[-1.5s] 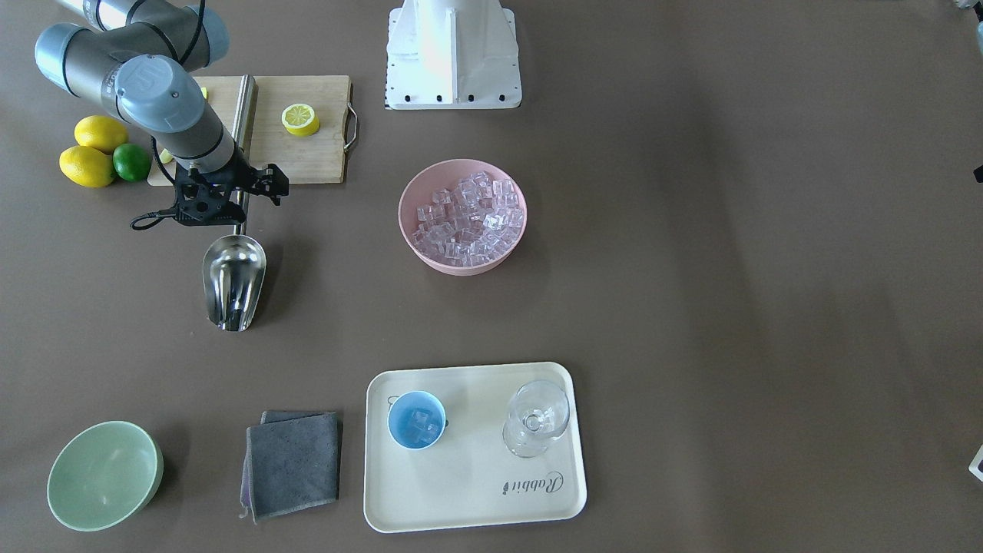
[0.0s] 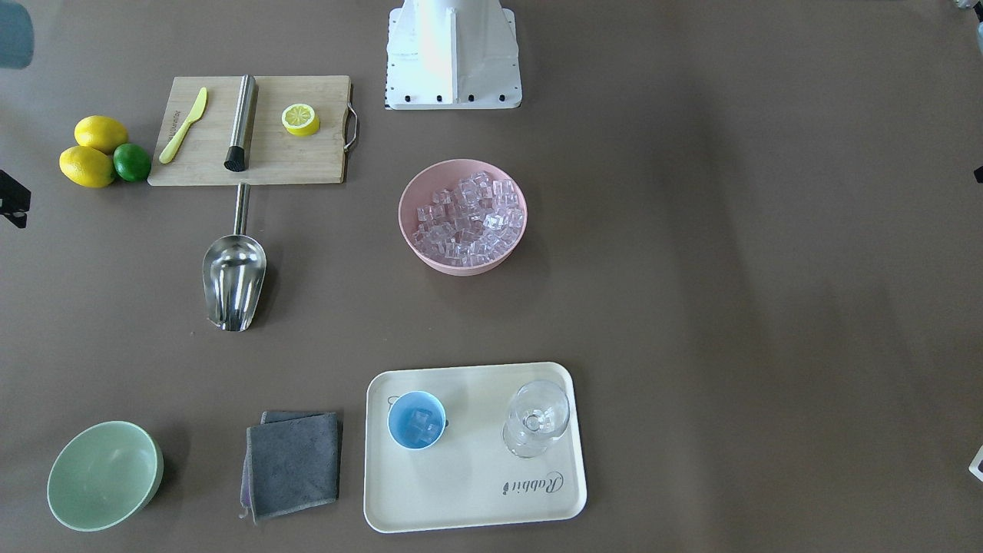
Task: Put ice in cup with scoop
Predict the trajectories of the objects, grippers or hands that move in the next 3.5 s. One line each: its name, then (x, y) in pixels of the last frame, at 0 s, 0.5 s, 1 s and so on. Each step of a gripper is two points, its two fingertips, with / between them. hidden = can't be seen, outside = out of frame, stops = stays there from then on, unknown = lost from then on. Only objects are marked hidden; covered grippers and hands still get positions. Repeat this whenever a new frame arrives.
robot's right gripper: (24, 222)/outside outside outside outside stops

